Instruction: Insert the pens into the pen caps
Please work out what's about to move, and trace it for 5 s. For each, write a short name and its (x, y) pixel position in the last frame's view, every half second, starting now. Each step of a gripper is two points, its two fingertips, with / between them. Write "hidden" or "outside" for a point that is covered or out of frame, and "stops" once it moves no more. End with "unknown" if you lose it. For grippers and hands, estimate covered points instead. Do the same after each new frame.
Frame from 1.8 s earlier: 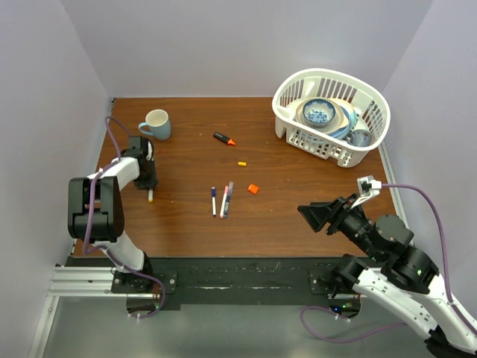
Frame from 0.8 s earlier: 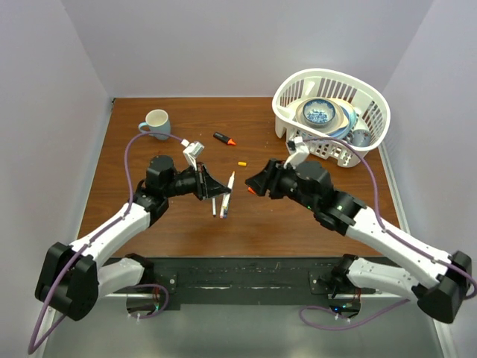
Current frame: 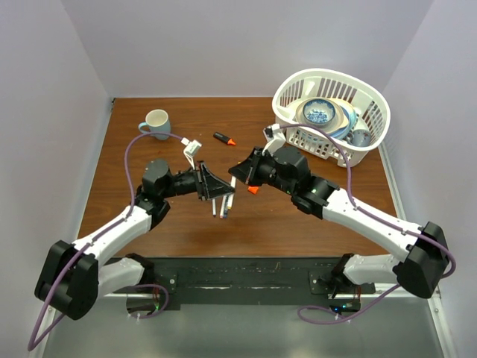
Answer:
white pen with yellow end: (232, 191) (230, 188) (225, 176) (187, 170) (183, 171) (183, 171) (183, 171) (182, 170) (184, 171) (200, 177) (222, 188)
small yellow pen cap: (242, 163) hidden hidden hidden (242, 163) (242, 164) (244, 166) (249, 173) (258, 179) (259, 180) (248, 167)
robot's left gripper: (234, 188)/(235, 189) (234, 192)/(235, 193) (229, 182)/(229, 182) (189, 175)/(189, 175) (186, 177)/(187, 177) (186, 176)/(187, 176) (186, 176)/(187, 176) (185, 175)/(186, 175) (186, 175)/(187, 175) (206, 183)/(207, 183) (228, 194)/(228, 194)
robot's right gripper: (231, 170)/(231, 170) (229, 167)/(229, 167) (225, 168)/(233, 165) (230, 159)/(240, 154) (229, 162)/(239, 154) (235, 165)/(244, 157) (239, 165)/(243, 161) (247, 170)/(248, 169) (259, 177)/(259, 176) (259, 178)/(260, 178) (247, 167)/(248, 167)

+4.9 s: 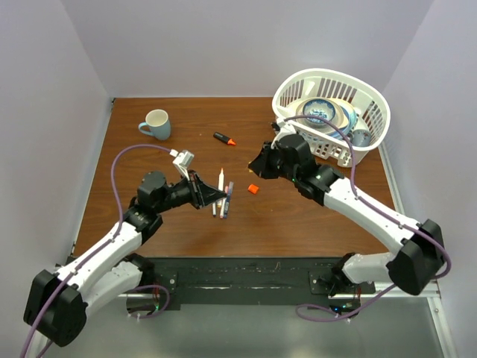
white pen with yellow end: (221, 187) (229, 192) (230, 192) (229, 194) (229, 195) (230, 194) (230, 193) (230, 195) (230, 192) (231, 188) (227, 188)
small yellow pen cap: (250, 167) (233, 169) (235, 161) (232, 164) (231, 165) (232, 166) (232, 167) (231, 174) (232, 174) (232, 169) (228, 170)
robot's left gripper: (225, 193)/(225, 193) (234, 196)/(234, 196) (235, 197)/(235, 198) (234, 200)/(235, 200) (234, 202)/(234, 202) (234, 200)/(234, 200) (235, 199)/(235, 199) (234, 200)/(235, 200) (236, 202)/(236, 202) (236, 193)/(236, 193) (232, 192)/(232, 193)
robot's right gripper: (251, 166)/(252, 166) (234, 166)/(235, 166) (236, 159)/(236, 159) (233, 161)/(234, 161) (230, 163)/(230, 163) (233, 163)/(234, 163) (233, 164)/(234, 164) (230, 173)/(231, 173) (233, 179)/(234, 179) (226, 186)/(232, 185) (221, 178)/(234, 174)

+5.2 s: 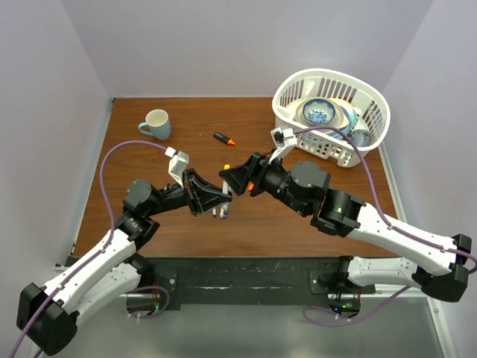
white pen with yellow end: (225, 188) (225, 193) (227, 196) (231, 199) (230, 198) (225, 193) (216, 179) (207, 185) (198, 201) (203, 204) (203, 204)
small yellow pen cap: (227, 170) hidden (229, 180) (234, 181) (233, 180) (227, 176) (217, 161) (207, 169) (199, 187) (206, 191) (206, 191)
robot's left gripper: (231, 195)/(231, 195) (231, 199)/(231, 199) (233, 201)/(233, 201) (237, 201)/(237, 201) (234, 202)/(234, 202) (230, 201)/(230, 201) (226, 196)/(226, 196) (206, 191)/(206, 191) (198, 206)/(199, 206) (196, 204)/(206, 202) (184, 182)/(205, 185)
robot's right gripper: (220, 172)/(234, 167) (221, 166)/(231, 162) (224, 172)/(225, 172) (230, 175)/(231, 174) (228, 178)/(229, 178) (223, 178)/(224, 178) (225, 183)/(230, 181) (240, 194)/(255, 189) (248, 196)/(265, 191) (246, 184)/(264, 179) (221, 150)/(238, 145)

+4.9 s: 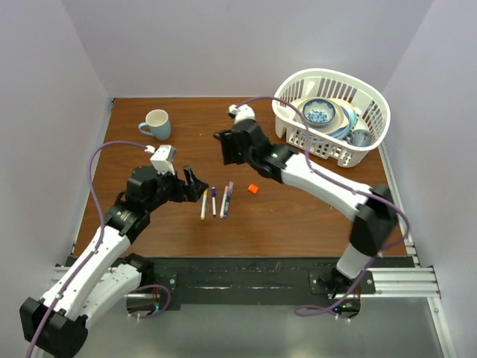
black highlighter with orange tip: (224, 139) hidden (224, 139) hidden (219, 143) (208, 160) (215, 162) stops
robot's left gripper: (185, 182)/(206, 184) (178, 180)/(200, 186) (175, 179)/(198, 185) (173, 178)/(196, 184) (172, 178)/(195, 183) (172, 179)/(195, 184) (171, 164)/(196, 169) (181, 158)/(202, 162) (201, 154)/(216, 159) (207, 163)/(220, 167) (213, 165)/(218, 166)
robot's right gripper: (225, 151)/(241, 147) (210, 143)/(225, 138) (214, 129)/(229, 125) (212, 135)/(227, 132) (202, 141)/(216, 138) (194, 166)/(207, 158) (205, 164)/(219, 155) (252, 166)/(270, 162) (274, 168)/(293, 165) stops

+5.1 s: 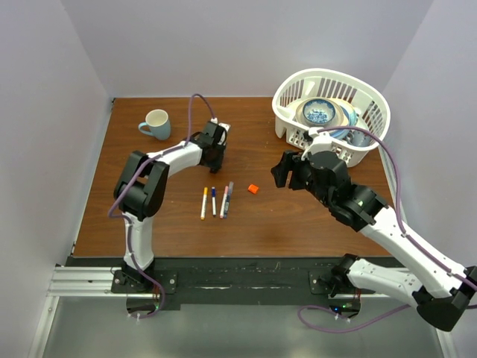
black highlighter with orange tip: (216, 163) (215, 171) (220, 175) (220, 173) (220, 169) (217, 171) (218, 173) (214, 173) (196, 172) (188, 175) (187, 176)
robot's left gripper: (213, 165)/(218, 167) (212, 176)/(217, 177) (218, 181)/(222, 183) (216, 178)/(221, 180) (220, 171)/(228, 177) (229, 176)/(231, 181) (229, 182)/(231, 185) (228, 182)/(229, 183) (203, 176)/(205, 177) (194, 181)/(196, 182) (192, 180)/(194, 182)
robot's right gripper: (273, 169)/(292, 167) (261, 164)/(279, 166) (228, 162)/(243, 163) (218, 166)/(221, 167) (216, 156)/(218, 155) (213, 164)/(213, 162) (216, 166)/(217, 164) (219, 172)/(223, 164) (242, 172)/(255, 167) (243, 181)/(255, 170) (248, 190)/(257, 179)

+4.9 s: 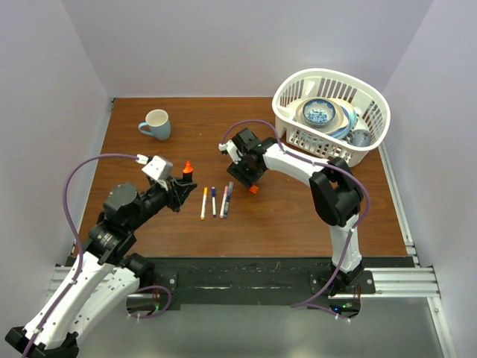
black highlighter with orange tip: (187, 176) (186, 175) (187, 175) (194, 177) (207, 184) (208, 185) (208, 185) (210, 185) (208, 181) (207, 186) (211, 199)
orange highlighter cap: (253, 189) (254, 189) (255, 191) (258, 193) hidden hidden hidden hidden (209, 166) (207, 172) (212, 184)
robot's left gripper: (193, 181)/(195, 182) (192, 180)/(194, 181) (191, 179)/(193, 181) (200, 184)/(202, 186) (213, 193)/(214, 194) (212, 192)/(214, 193) (212, 191)/(214, 192) (216, 192)/(218, 193) (215, 188)/(216, 189) (215, 189)/(216, 191) (220, 207)/(221, 209)
robot's right gripper: (247, 187)/(256, 175) (249, 191)/(256, 181) (252, 191)/(256, 186) (256, 193)/(261, 190) (229, 162)/(235, 161) (207, 163)/(213, 162) (205, 166)/(212, 165) (209, 174)/(216, 174) (204, 179)/(216, 179) (203, 189)/(224, 181) (204, 188)/(223, 174)

